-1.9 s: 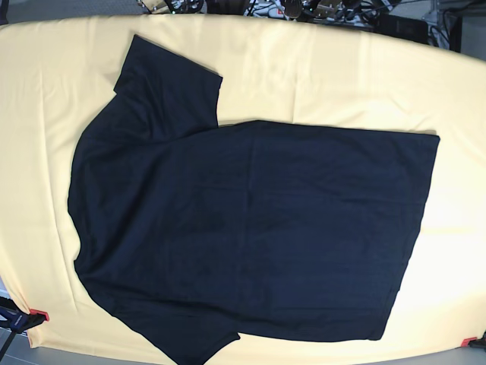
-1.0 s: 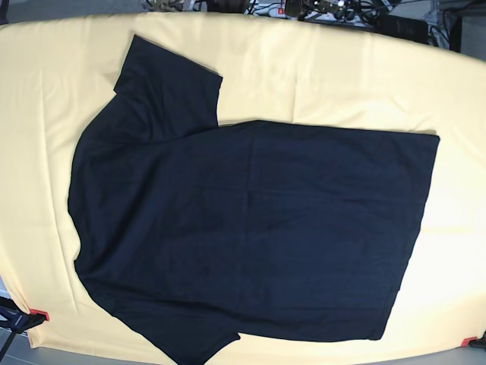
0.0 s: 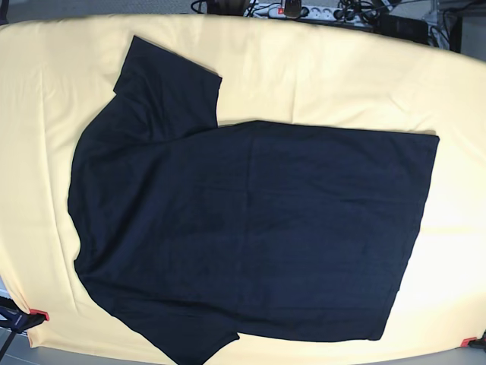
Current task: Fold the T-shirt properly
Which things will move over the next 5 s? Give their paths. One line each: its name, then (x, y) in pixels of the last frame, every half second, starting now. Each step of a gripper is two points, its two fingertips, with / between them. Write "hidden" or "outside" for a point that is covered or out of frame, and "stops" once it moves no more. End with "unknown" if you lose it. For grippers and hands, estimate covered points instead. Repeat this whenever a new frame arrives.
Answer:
robot's left gripper: outside (354, 17)/(353, 17) (381, 93)/(381, 93) (386, 119)/(386, 118) (412, 158)/(406, 131) (402, 163)/(402, 138) (406, 175)/(405, 150) (390, 157)/(390, 155) stops
robot's right gripper: outside outside (136, 54)/(135, 54) (152, 93)/(150, 94) (152, 94)/(151, 94) (152, 94)/(151, 94) (152, 94)/(151, 95) (152, 94)/(151, 94) (152, 87)/(135, 101) (143, 93)/(120, 110) (137, 107)/(135, 108)

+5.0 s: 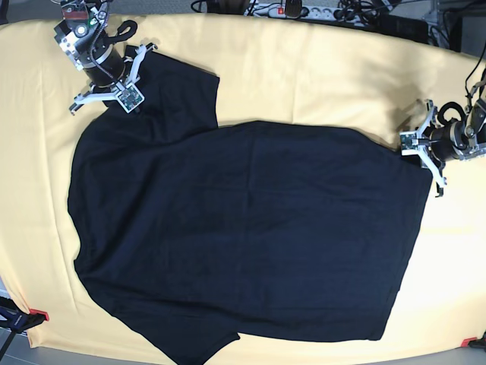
navy T-shirt: (233, 217) (223, 208) (217, 177) (213, 151) (213, 153) (215, 174) (215, 181) (216, 185) (216, 187) (216, 191) (216, 192)
robot's left gripper: (390, 156)/(390, 154) (379, 145)/(379, 142) (373, 101)/(374, 99) (377, 54)/(378, 52) (398, 63)/(399, 61) (367, 91)/(368, 90) (374, 139)/(374, 137) (368, 171)/(368, 169) (359, 172)/(359, 170) (359, 200)/(355, 183) (352, 182)/(347, 144)
robot's right gripper: (137, 107)/(135, 108) (104, 102)/(102, 103) (82, 70)/(80, 72) (80, 22)/(78, 23) (85, 42)/(83, 43) (53, 98)/(51, 99) (68, 121)/(66, 123) (89, 144)/(87, 145) (83, 166)/(81, 167) (74, 181)/(61, 187) (110, 150)/(88, 170)

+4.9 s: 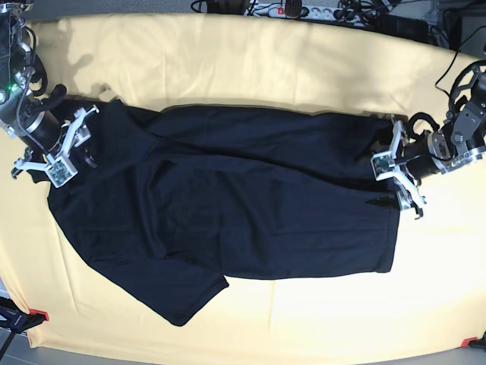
robot's left gripper: (361, 207)/(350, 171) (372, 146)/(372, 109) (379, 133)/(383, 99) (380, 150)/(381, 117) (380, 168)/(377, 135) (377, 151)/(377, 130) (376, 153)/(376, 151) (376, 172)/(375, 149) (376, 163)/(376, 161) (374, 155)/(374, 154) (374, 155)/(374, 154)
robot's right gripper: (97, 168)/(73, 185) (114, 92)/(96, 115) (114, 100)/(95, 121) (115, 101)/(96, 123) (115, 102)/(96, 123) (115, 102)/(96, 123) (115, 102)/(95, 123) (115, 102)/(95, 123) (107, 106)/(87, 126) (95, 98)/(76, 117) (79, 116)/(77, 118)

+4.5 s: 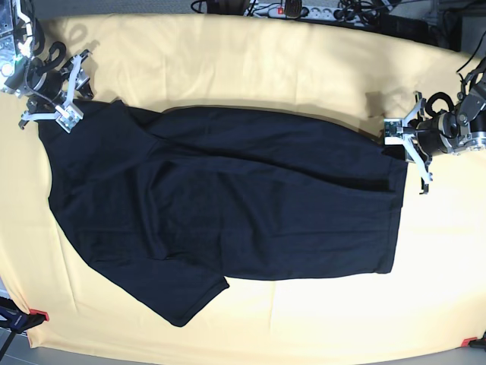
navy T-shirt: (215, 194) (212, 189) (209, 184) (207, 175) (207, 154) (208, 136) (208, 130) (209, 124) stops
robot's left gripper: (374, 155)/(374, 154) (374, 155)/(374, 154) (372, 143)/(372, 142) (371, 130)/(371, 129) (375, 91)/(376, 90) (382, 62)/(382, 61) (385, 47)/(386, 45) (390, 69)/(395, 37) (404, 120)/(402, 88) (409, 147)/(403, 116) (419, 193)/(419, 193)
robot's right gripper: (95, 98)/(76, 117) (79, 116)/(77, 118) (72, 120)/(70, 122) (54, 86)/(52, 88) (55, 61)/(53, 63) (57, 40)/(55, 42) (57, 31)/(55, 33) (66, 21)/(45, 43) (40, 65)/(17, 84) (25, 66)/(1, 83) outside

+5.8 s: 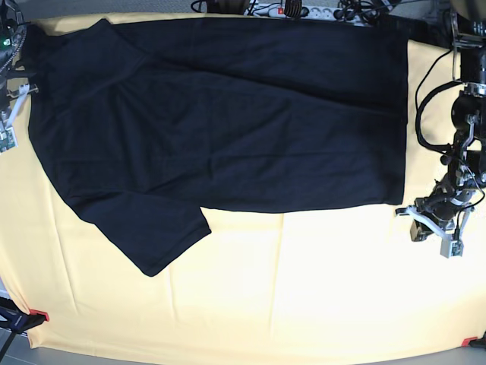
navy T-shirt: (210, 122) (210, 122) (210, 122) (210, 122) (210, 122) (210, 122) (211, 126) (214, 136) (216, 145) (218, 156) (218, 169)
robot's left gripper: (414, 243)/(414, 243) (417, 220)/(410, 222) (404, 208)/(383, 212) (382, 201)/(363, 202) (372, 197)/(371, 197) (374, 199)/(373, 199) (374, 199)/(373, 199) (375, 202)/(374, 202) (377, 234)/(376, 234) (383, 246)/(382, 246) (387, 262)/(386, 262)
robot's right gripper: outside outside outside outside (1, 143)/(0, 143) (43, 194)/(21, 195) (62, 210)/(50, 203) (90, 206)/(83, 203) (79, 220)/(77, 219) (75, 233)/(73, 233) (70, 259)/(68, 259)

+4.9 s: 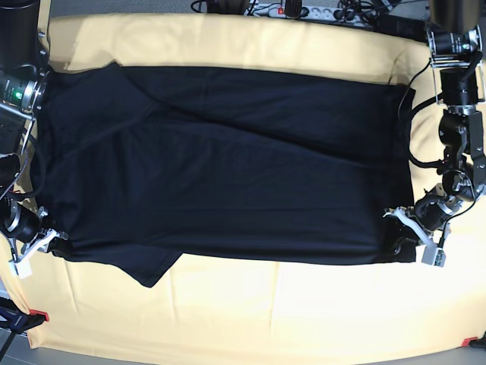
navy T-shirt: (219, 168) (214, 174) (214, 170) (214, 161) (212, 155) (211, 151) stops
robot's left gripper: (386, 256)/(385, 256) (365, 271)/(364, 270) (375, 251)/(374, 250) (381, 227)/(380, 226) (382, 199)/(382, 199) (383, 176)/(370, 164) stops
robot's right gripper: (70, 258)/(68, 258) (68, 262)/(66, 261) (73, 244)/(71, 244) (66, 230)/(65, 230) (71, 201)/(69, 202) (79, 221)/(63, 225) (116, 230)/(95, 234) (119, 230)/(97, 231) (135, 233)/(123, 235) (131, 233)/(130, 233) (114, 232)/(90, 231)

